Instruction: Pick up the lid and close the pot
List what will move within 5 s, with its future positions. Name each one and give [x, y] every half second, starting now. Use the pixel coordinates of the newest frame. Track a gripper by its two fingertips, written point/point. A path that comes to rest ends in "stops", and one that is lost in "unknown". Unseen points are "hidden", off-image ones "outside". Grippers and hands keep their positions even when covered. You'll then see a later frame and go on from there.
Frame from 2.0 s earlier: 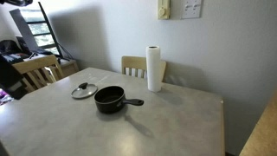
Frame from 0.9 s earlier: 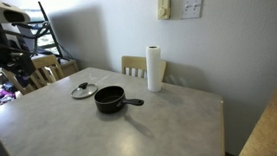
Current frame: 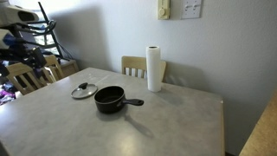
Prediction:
gripper: [40, 76]/[8, 75] [58, 70]/[38, 70] [64, 72]/[47, 72] [72, 66]/[58, 65] [89, 68]/[79, 67] [87, 68]/[77, 67] [75, 69]/[64, 66] [77, 74]/[66, 71] [78, 74]/[67, 72] [80, 84]/[71, 81] [84, 85]/[76, 82]

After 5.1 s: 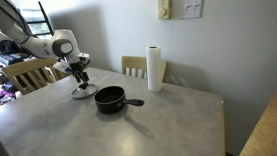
glass lid with black knob: [84, 91] [84, 91] [84, 90] [83, 90] [81, 88] [83, 83] [90, 80] [96, 84] [102, 88] [107, 91] [109, 91]
gripper: [86, 85]/[79, 82] [86, 88]/[80, 85] [83, 88]/[80, 86] [82, 88]/[80, 87] [80, 86]/[77, 86] [82, 79]/[78, 79] [90, 76]/[86, 76] [99, 81]/[96, 80] [104, 83]/[101, 82] [105, 88]/[102, 86] [108, 88]/[105, 87]

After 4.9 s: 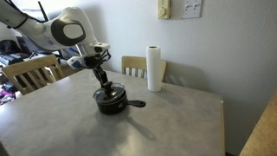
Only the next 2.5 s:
gripper: [107, 89]/[104, 87] [109, 87]/[106, 85] [108, 90]/[105, 88] [106, 92]/[104, 89] [97, 85]/[91, 81] [80, 63]/[75, 63]

